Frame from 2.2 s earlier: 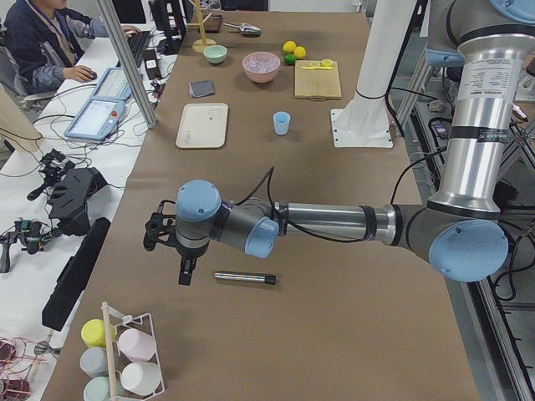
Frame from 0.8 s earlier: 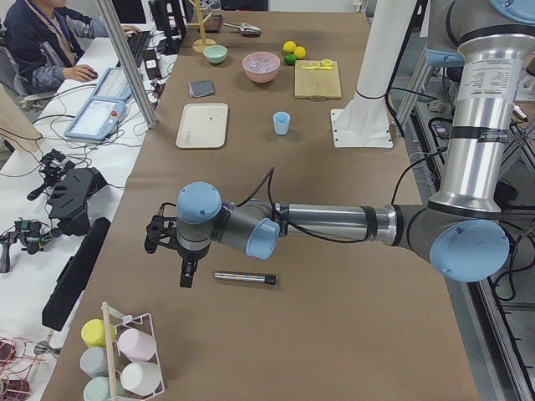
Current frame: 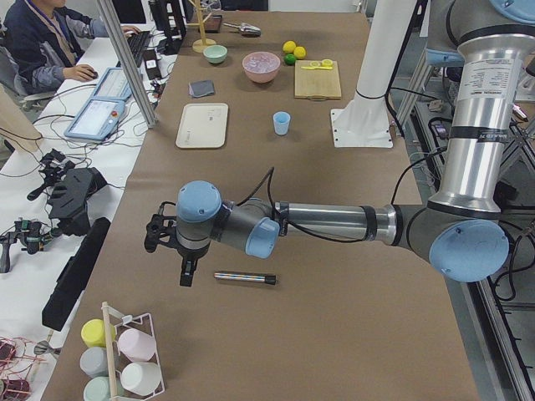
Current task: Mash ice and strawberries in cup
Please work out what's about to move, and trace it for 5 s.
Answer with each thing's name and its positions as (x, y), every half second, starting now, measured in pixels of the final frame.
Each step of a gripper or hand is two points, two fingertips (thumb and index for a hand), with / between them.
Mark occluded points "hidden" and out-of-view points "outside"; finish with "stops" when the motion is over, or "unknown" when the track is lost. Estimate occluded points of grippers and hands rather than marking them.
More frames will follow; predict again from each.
robot's right gripper: outside outside (244, 10)/(244, 3) (240, 32)/(242, 25) (245, 53)/(247, 45) (254, 63)/(255, 55) (258, 68)/(260, 60) (259, 71)/(261, 62) (261, 74)/(263, 66) (263, 74)/(264, 69) (263, 74)/(264, 71)

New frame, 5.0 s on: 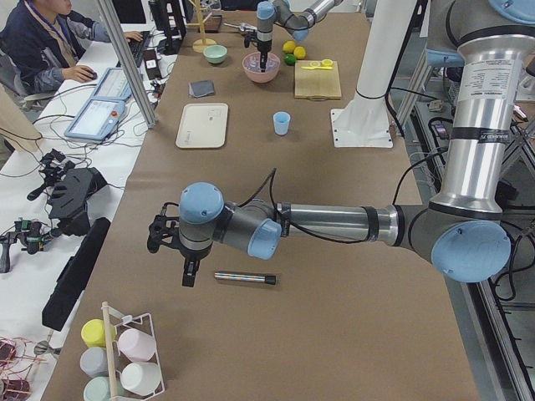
clear ice cube: (262, 69) (260, 67) (262, 73) (264, 79) (270, 92) (280, 107) (282, 113) (283, 115) (283, 117) hidden hidden
robot's left gripper: (189, 281)/(196, 250) (191, 282)/(197, 252) (193, 284)/(199, 253) (192, 281)/(199, 251) (193, 279)/(200, 249) (199, 279)/(205, 249) (202, 281)/(208, 251) stops
robot's right gripper: (263, 74)/(264, 70) (260, 69)/(261, 67) (255, 67)/(256, 64) (262, 81)/(263, 78) (277, 99)/(277, 96) (281, 111)/(281, 108) (282, 115)/(282, 111) (283, 117)/(283, 112) (282, 118)/(281, 109) (272, 100)/(271, 91) (265, 81)/(263, 72)

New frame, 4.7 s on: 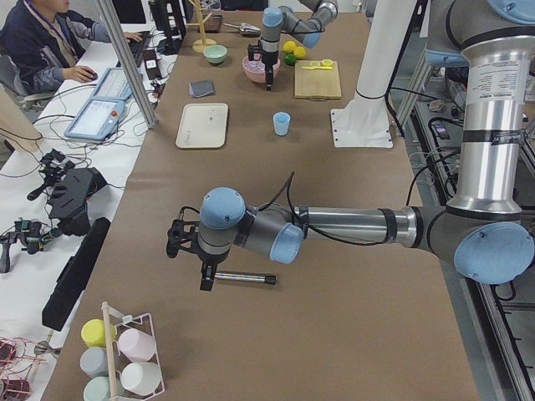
hand on the right: (130, 41)/(140, 40) (130, 41)/(140, 40) (130, 41)/(140, 40) (130, 41)/(140, 40) (126, 40)/(136, 40) (96, 34)/(101, 37) (66, 28)/(66, 34) (56, 26)/(55, 32) (78, 31)/(82, 33) (99, 35)/(108, 34) (113, 35)/(122, 33)
robot's left gripper: (205, 284)/(211, 253) (205, 283)/(211, 253) (206, 282)/(212, 252) (208, 279)/(212, 248) (208, 279)/(212, 248) (206, 274)/(211, 244) (203, 263)/(209, 233) stops
robot's right gripper: (268, 91)/(267, 82) (265, 74)/(263, 65) (265, 62)/(263, 53) (261, 61)/(262, 52) (261, 61)/(263, 51) (267, 68)/(270, 57) (270, 71)/(273, 60) (271, 70)/(274, 60) (272, 72)/(275, 62) stops

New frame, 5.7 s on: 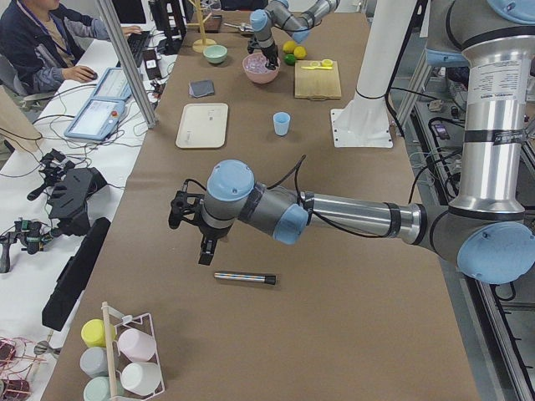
clear ice cube: (273, 68) (268, 66) (264, 64) (263, 67) (266, 75) (270, 90) (273, 101) hidden hidden hidden hidden
robot's left gripper: (203, 259)/(210, 229) (204, 260)/(211, 230) (204, 260)/(211, 231) (204, 261)/(211, 232) (205, 264)/(212, 234) (209, 268)/(215, 238) (211, 270)/(216, 240) (212, 271)/(217, 241) (214, 273)/(218, 242) stops
robot's right gripper: (275, 72)/(277, 67) (272, 68)/(273, 65) (265, 63)/(266, 60) (263, 69)/(264, 66) (266, 79)/(266, 76) (270, 94)/(270, 92) (275, 107)/(276, 105) (278, 115)/(279, 112) (280, 117)/(281, 114) (277, 115)/(279, 108) (265, 92)/(266, 86)

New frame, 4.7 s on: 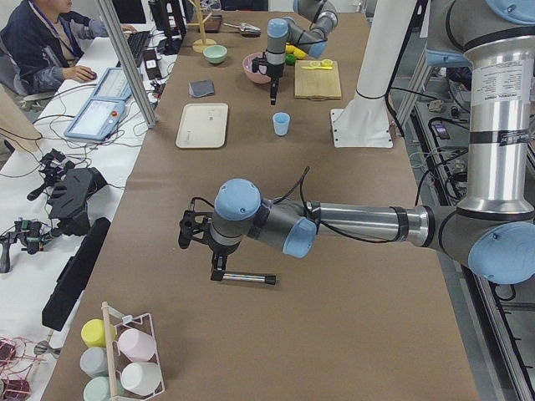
robot's right gripper: (273, 107)/(274, 100) (260, 84)/(262, 77) (259, 68)/(262, 60) (265, 68)/(266, 59) (270, 68)/(271, 59) (274, 69)/(274, 61) (276, 71)/(276, 65) (276, 71)/(277, 65) (276, 70)/(276, 66) (275, 69)/(275, 65) (270, 68)/(271, 65)

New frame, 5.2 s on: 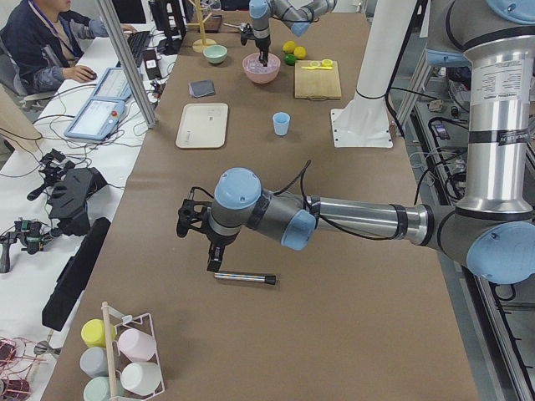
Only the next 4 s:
clear ice cube: (265, 66) (266, 76) (268, 86) (272, 97) (278, 109) hidden hidden hidden hidden
robot's right gripper: (266, 67)/(266, 64) (264, 75)/(264, 72) (268, 88)/(268, 85) (275, 101)/(274, 98) (280, 112)/(279, 110) (281, 119)/(280, 116) (279, 117)/(276, 110) (269, 103)/(267, 94) (254, 88)/(254, 79)

